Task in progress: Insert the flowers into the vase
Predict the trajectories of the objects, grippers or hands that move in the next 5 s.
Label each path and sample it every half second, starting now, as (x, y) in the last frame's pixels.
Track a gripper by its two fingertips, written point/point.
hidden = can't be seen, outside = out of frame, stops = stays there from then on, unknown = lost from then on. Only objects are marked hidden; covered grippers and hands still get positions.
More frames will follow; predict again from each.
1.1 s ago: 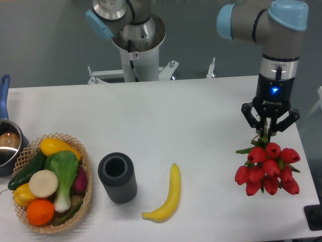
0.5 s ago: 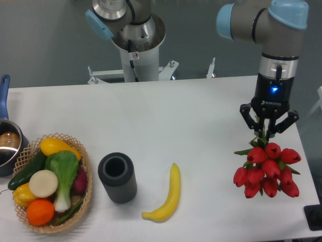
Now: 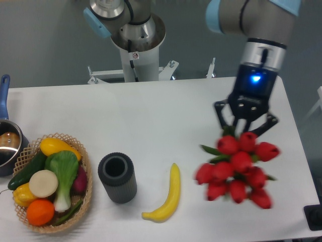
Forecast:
red tulip bouquet: (237, 165) (122, 169) (72, 176) (55, 178) (67, 176) (78, 174) (90, 173) (102, 173) (106, 162) (105, 158) (104, 159)
gripper: (239, 150)/(233, 148) (150, 161)/(145, 158) (90, 170)/(86, 165) (81, 174)/(77, 170) (88, 173)/(85, 168) (100, 171)/(96, 165) (110, 168)/(106, 161) (120, 174)/(108, 157) (130, 174)/(111, 149) (157, 152)/(132, 130) (216, 134)/(185, 122)

